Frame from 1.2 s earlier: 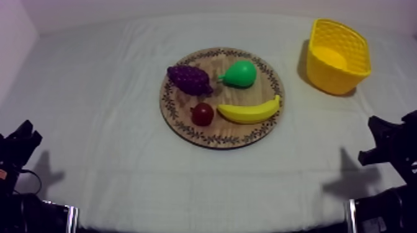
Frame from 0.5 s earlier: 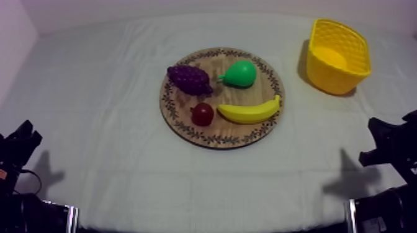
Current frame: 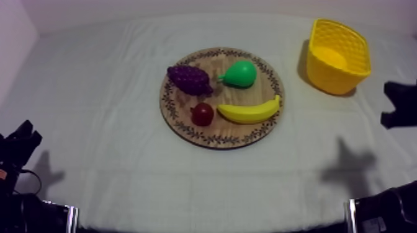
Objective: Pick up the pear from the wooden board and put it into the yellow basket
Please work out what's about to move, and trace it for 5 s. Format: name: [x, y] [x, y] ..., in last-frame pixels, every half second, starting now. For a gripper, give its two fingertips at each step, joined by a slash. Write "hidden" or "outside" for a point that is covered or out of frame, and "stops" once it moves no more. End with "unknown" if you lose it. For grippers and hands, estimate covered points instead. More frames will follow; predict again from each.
green pear: [239, 74] [239, 74] [239, 74] [239, 74] [239, 74] [239, 74] [241, 72] [244, 70] [256, 62] [311, 38] [344, 30]
robot's right gripper: [387, 88]/[388, 88] outside [259, 4]/[259, 3] [249, 45]/[250, 44] [249, 64]/[263, 27] [248, 71]/[262, 37] [236, 78]/[250, 49] [237, 83]/[247, 62] [250, 77]/[261, 55] [315, 46]/[331, 25] [346, 40]/[363, 27]

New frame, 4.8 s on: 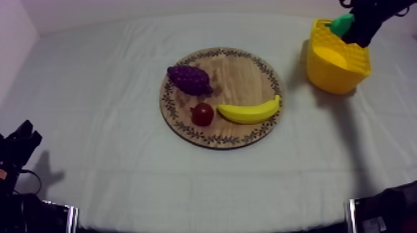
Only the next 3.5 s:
green pear: [345, 27] [343, 35] [340, 45] [337, 55] [336, 60] [337, 62] stops
robot's right gripper: [341, 40]/[357, 24] [336, 46]/[352, 35] [323, 56]/[342, 44] [337, 49]/[341, 47] [362, 61]/[363, 61] [381, 100]/[382, 100] [394, 108]/[394, 108] [380, 122]/[381, 122]

